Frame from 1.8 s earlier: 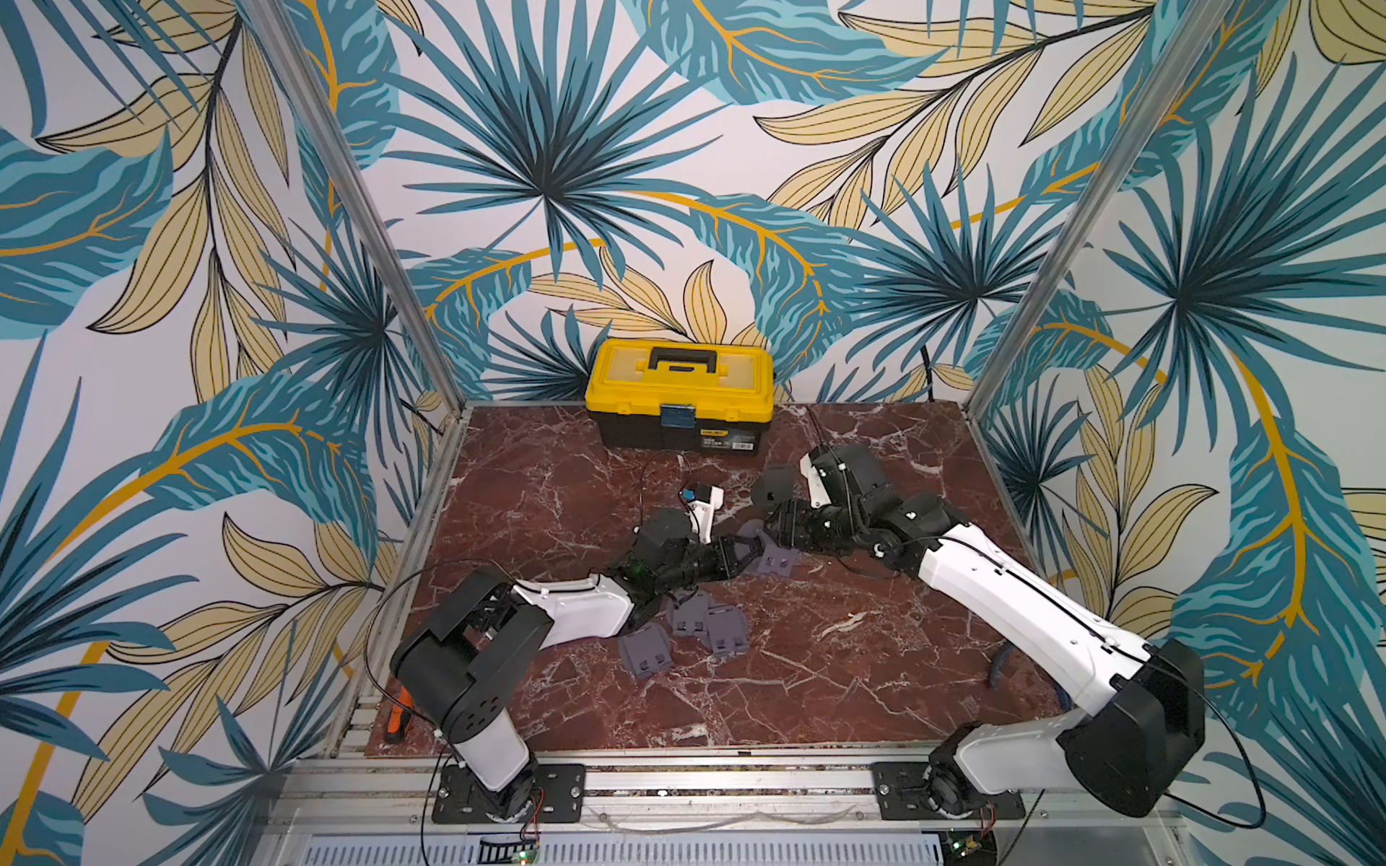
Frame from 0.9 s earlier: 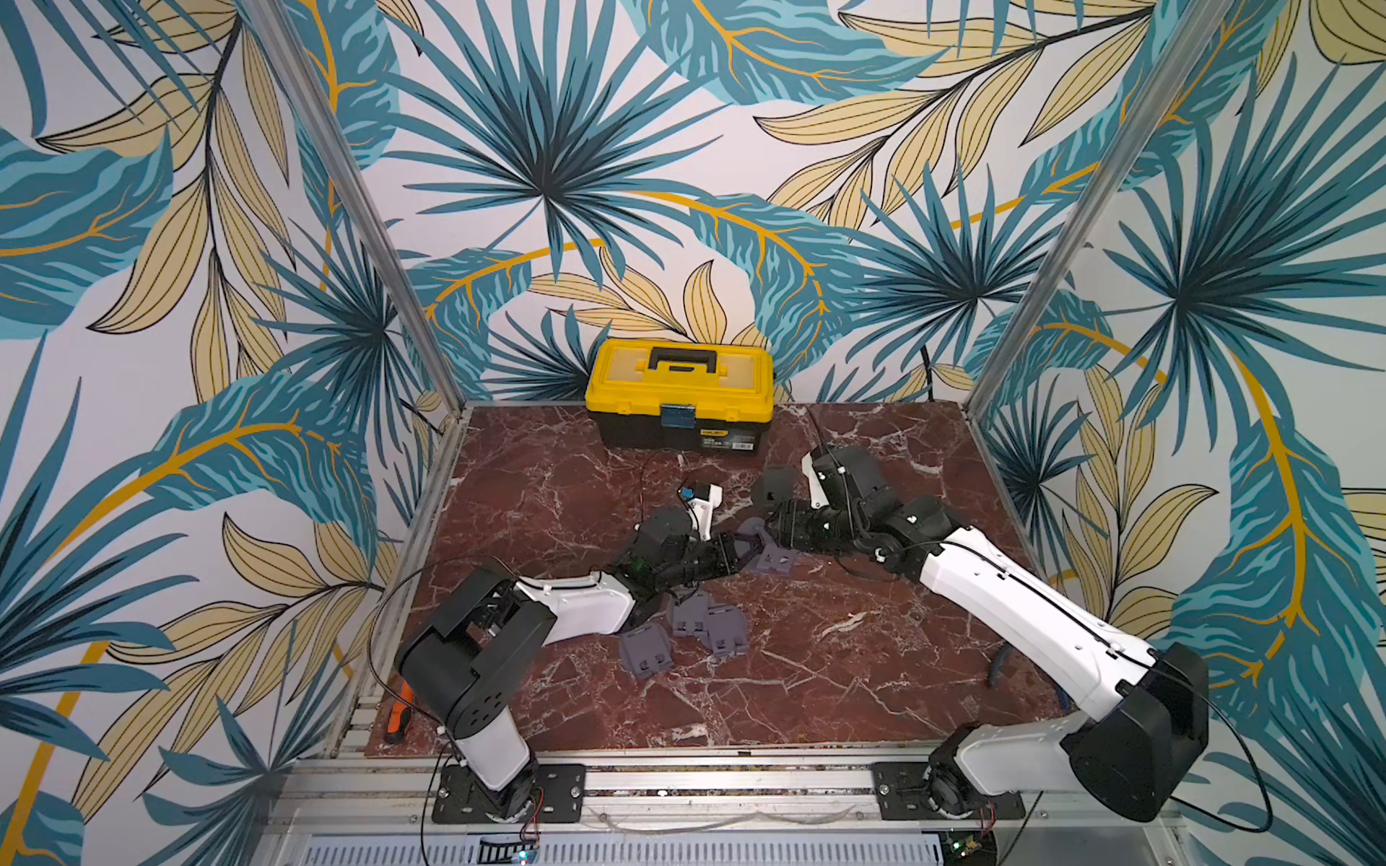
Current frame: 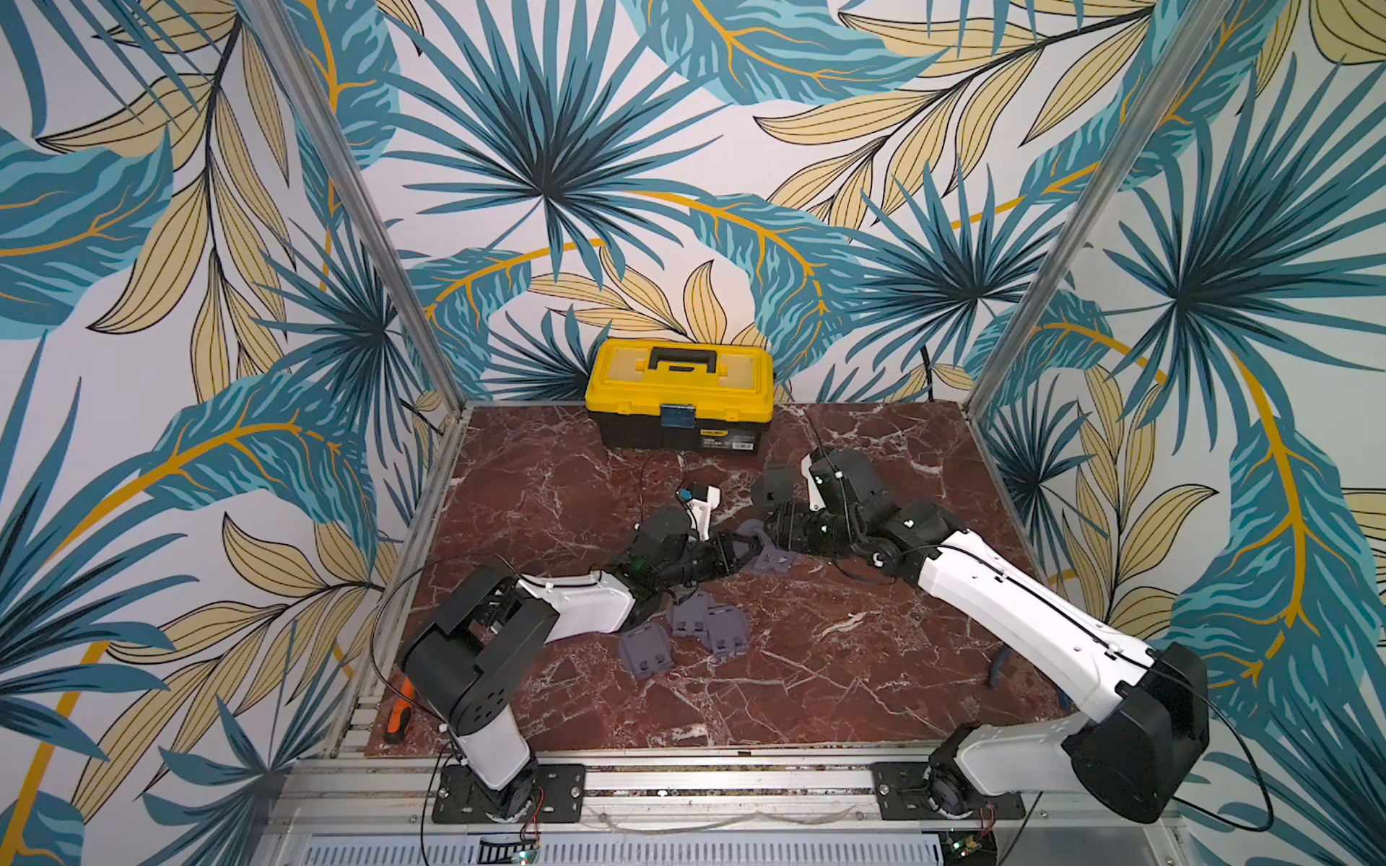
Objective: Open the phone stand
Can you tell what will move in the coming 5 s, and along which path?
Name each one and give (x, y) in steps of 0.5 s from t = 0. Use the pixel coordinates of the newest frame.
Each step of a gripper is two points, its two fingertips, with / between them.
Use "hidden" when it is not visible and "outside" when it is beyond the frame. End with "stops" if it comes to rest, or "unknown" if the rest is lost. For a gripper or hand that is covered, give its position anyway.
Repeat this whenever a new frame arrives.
robot's left gripper: (756, 545)/(758, 544) (756, 545)/(758, 544) (758, 540)/(760, 540) (770, 536)/(772, 536) (778, 523)/(779, 523) stops
robot's right gripper: (767, 527)/(798, 532) (766, 527)/(797, 532) (765, 522)/(800, 527) (769, 505)/(815, 510) (798, 507)/(843, 511) (777, 525)/(825, 524) (762, 522)/(811, 519) stops

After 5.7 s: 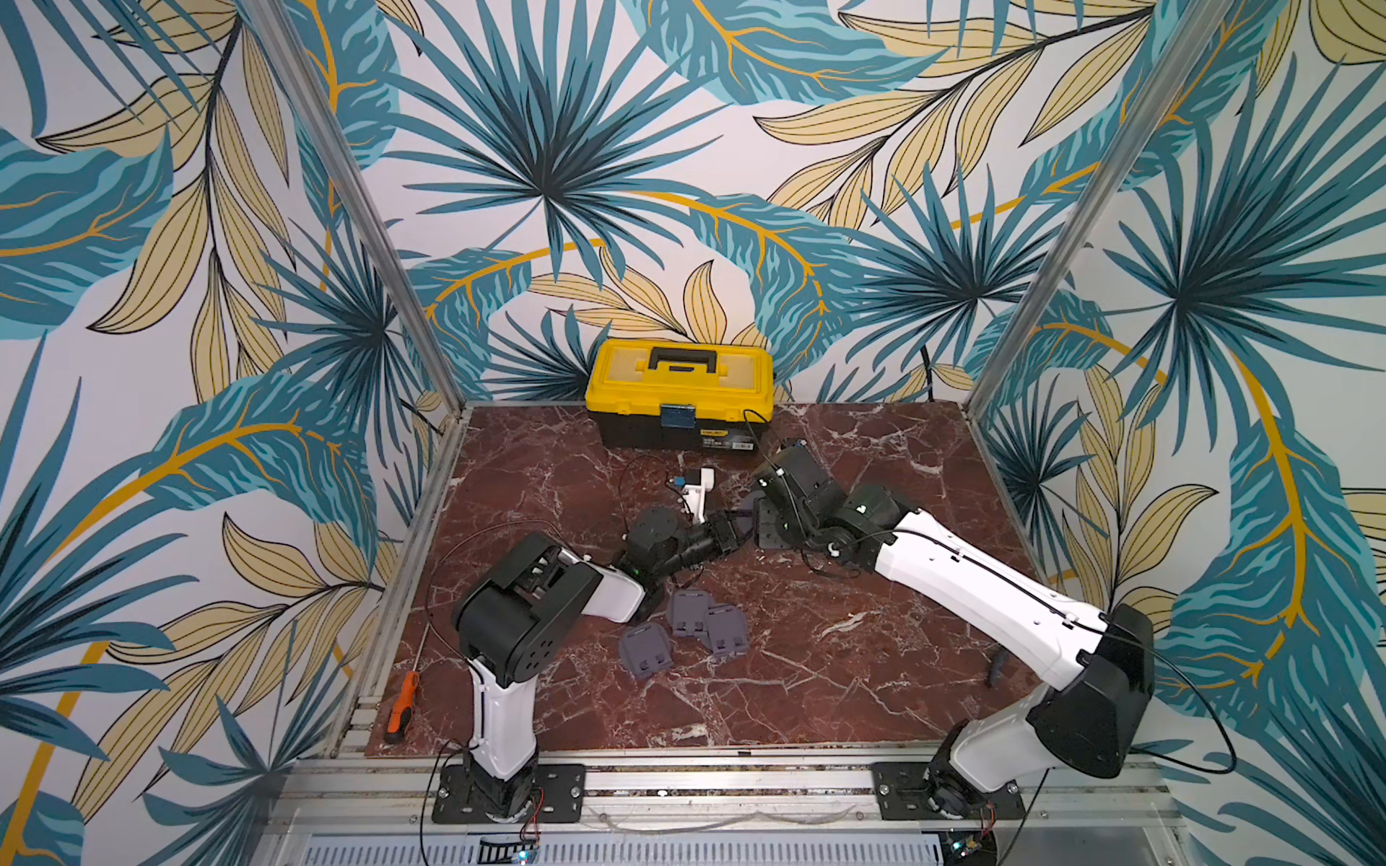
purple-grey phone stand: (760, 522) (791, 508) (822, 495) stops
robot's left gripper: (766, 518)/(767, 518) (748, 531)/(756, 525) (729, 546)/(738, 539) (719, 534)/(731, 530) (711, 537)/(726, 534) (711, 538)/(726, 535) (710, 539)/(725, 535) (711, 538)/(726, 534) (711, 537)/(726, 534) (707, 526)/(722, 523) (648, 532)/(664, 526)
robot's right gripper: (756, 520)/(791, 520) (767, 514)/(803, 514) (816, 489)/(851, 491) (820, 493)/(851, 493) (816, 488)/(845, 488) (817, 485)/(846, 485) (815, 489)/(843, 489) (812, 489)/(845, 489) (811, 490)/(847, 492) (840, 471)/(881, 477) (800, 545)/(843, 547)

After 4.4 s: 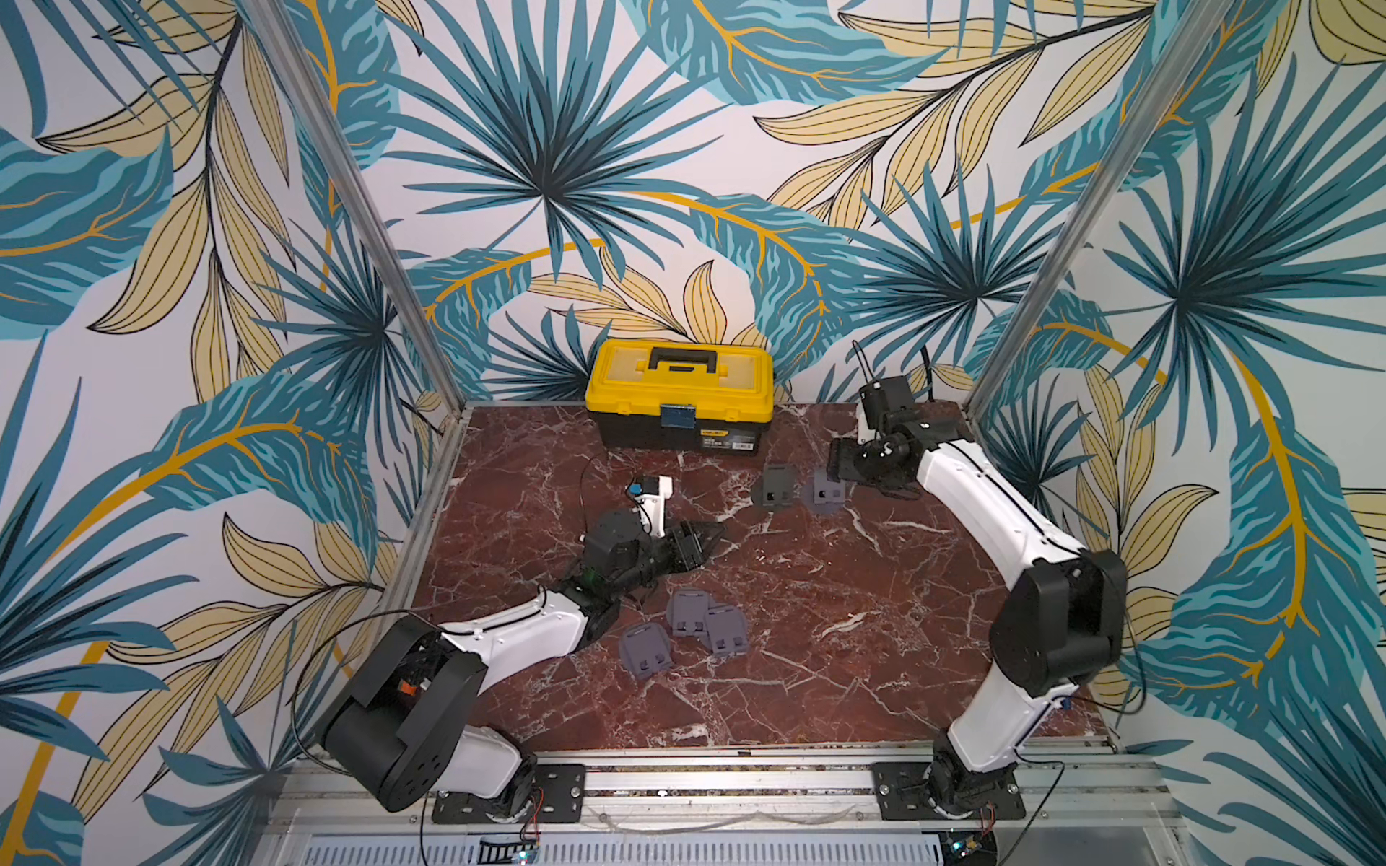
robot's left gripper: (710, 530)/(724, 527) (666, 526)/(681, 521) (615, 557)/(633, 549) (611, 567)/(628, 559) stops
robot's right gripper: (829, 469)/(868, 475) (817, 525)/(860, 528) (749, 598)/(795, 591) (722, 631)/(766, 617) (713, 648)/(753, 632) (703, 648)/(743, 630) (708, 648)/(747, 629) (719, 644)/(758, 627) (726, 642)/(763, 625) (727, 629)/(760, 615) (726, 630)/(758, 617)

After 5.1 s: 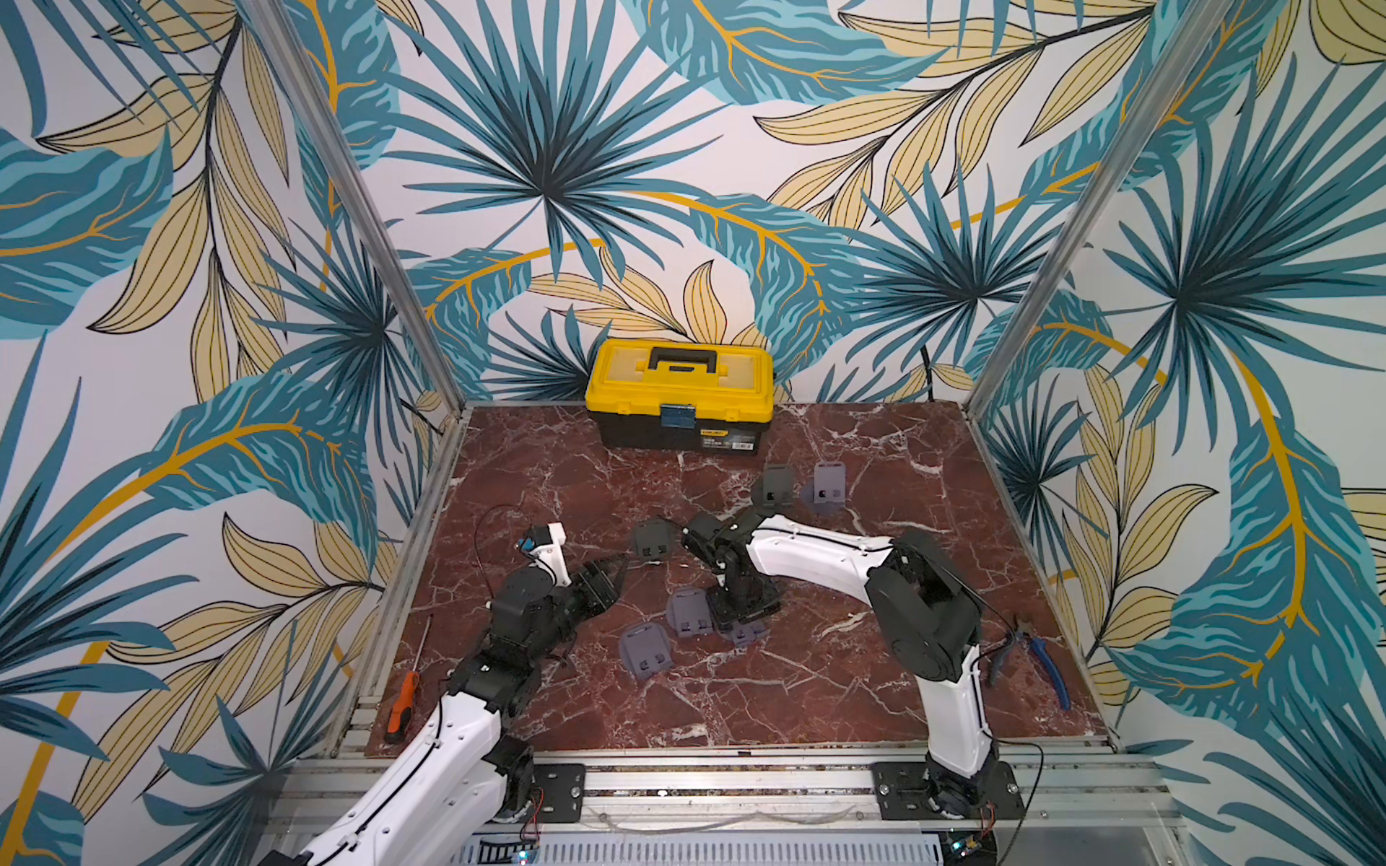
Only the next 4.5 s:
purple-grey phone stand: (745, 619) (747, 619) (757, 591) (754, 570) (749, 562) (745, 557) stops
robot's left gripper: (609, 566)/(626, 557) (612, 569)/(628, 560) (669, 564)/(685, 560) (718, 570)/(737, 571) (717, 571)/(735, 572) (713, 573)/(731, 575) (724, 563)/(740, 565) stops
robot's right gripper: (727, 630)/(756, 618) (730, 628)/(759, 617) (744, 591)/(775, 585) (735, 566)/(765, 566) (734, 561)/(764, 562) (729, 557)/(759, 559) (725, 552)/(754, 554) stops

